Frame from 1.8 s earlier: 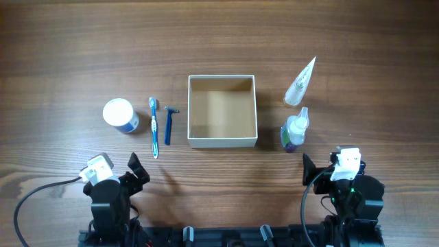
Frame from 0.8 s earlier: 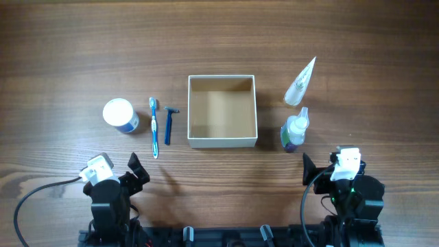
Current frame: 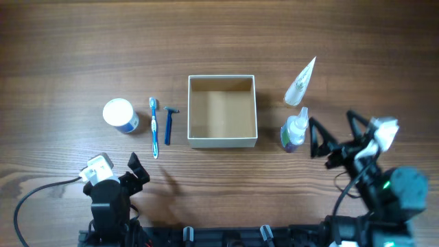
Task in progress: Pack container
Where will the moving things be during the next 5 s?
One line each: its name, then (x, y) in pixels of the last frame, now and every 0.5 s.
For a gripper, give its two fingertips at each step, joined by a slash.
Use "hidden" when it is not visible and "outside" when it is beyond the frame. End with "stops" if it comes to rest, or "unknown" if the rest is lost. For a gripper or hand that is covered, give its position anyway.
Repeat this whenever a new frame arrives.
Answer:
white squeeze tube: (300, 84) (300, 84) (300, 84) (300, 84) (299, 73) (299, 46) (268, 63) (245, 85) stops
robot's right gripper: (314, 116)/(349, 109) (308, 53)/(336, 56) (288, 66)/(322, 78) (302, 71)/(319, 78) (307, 79)/(312, 81) (310, 61)/(311, 62) (269, 66)/(270, 66) (248, 77)/(249, 77) (237, 79)/(249, 77) (269, 68)/(309, 70) (288, 114)/(324, 120)

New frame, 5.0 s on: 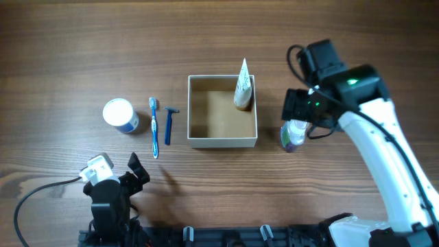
clear pump bottle: (294, 131) (294, 131) (294, 128) (290, 115) (269, 111) (241, 115) (240, 118) stops
robot's left gripper: (103, 170)/(134, 155) (103, 170)/(134, 155) (103, 170)/(134, 155) (103, 170)/(134, 155) (103, 170)/(134, 155) (103, 170)/(134, 155) (103, 170)/(134, 155) (103, 170)/(134, 155) (103, 170)/(134, 155) (101, 164)/(132, 149) (107, 159)/(138, 146)
robot's right gripper: (288, 114)/(324, 120) (282, 121)/(309, 127) (290, 124)/(305, 128) (299, 116)/(314, 119) (260, 102)/(275, 101) (239, 102)/(253, 100) (239, 107)/(252, 106) (235, 105)/(255, 104) (260, 81)/(296, 84) (329, 66)/(362, 89) (318, 67)/(351, 89)

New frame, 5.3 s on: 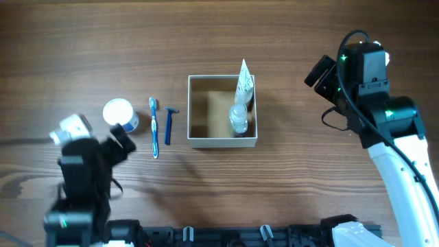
round white and blue jar: (121, 115) (121, 115) (121, 115) (124, 113) (138, 88) hidden hidden (218, 106) stops
robot's left gripper: (83, 143)/(118, 124) (86, 113)/(120, 95) (108, 124)/(138, 111) (113, 119)/(136, 109) (107, 91)/(133, 81) (186, 92)/(214, 92) (201, 107)/(226, 109) (202, 106)/(234, 107) (199, 99)/(233, 101) (124, 98)/(160, 88) (128, 129)/(157, 120)

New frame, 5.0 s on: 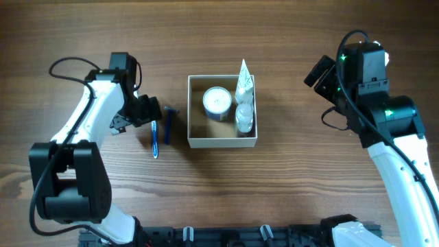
blue and white toothbrush: (154, 128) (154, 128) (149, 128) (148, 130) (194, 103) (197, 108) (201, 111) stops
robot's left gripper: (127, 129)/(156, 119) (137, 134)/(158, 127) (145, 125)/(151, 123) (147, 128)/(148, 128) (196, 88)/(197, 89) (198, 97)/(199, 97) (191, 102)/(208, 104) (146, 91)/(172, 88) (148, 116)/(168, 114) (156, 123)/(176, 122) (167, 122)/(168, 122)

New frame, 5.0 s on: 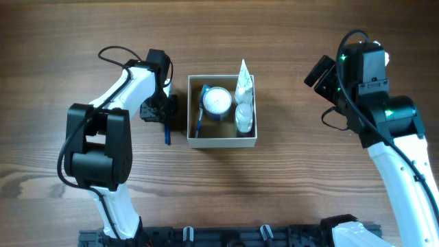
blue disposable razor: (167, 124) (176, 112) (195, 98) (196, 109) stops
robot's left gripper: (167, 122)/(167, 122) (168, 97)/(168, 97) (203, 91)/(204, 91) (192, 100)/(199, 101) (176, 86)/(194, 87) (96, 67)/(137, 57) (93, 68)/(134, 57) (76, 85)/(120, 70) (100, 146)/(135, 135) (112, 156)/(145, 147) (112, 155)/(144, 146)

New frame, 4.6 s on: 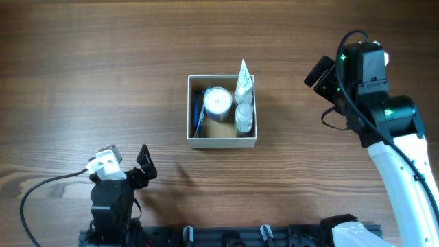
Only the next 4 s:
robot's right gripper: (316, 69)/(349, 90) (316, 69)/(349, 90) (316, 66)/(349, 88) (329, 74)/(369, 88) (298, 145)/(336, 135) (294, 152)/(329, 143) (292, 160)/(327, 150) stops

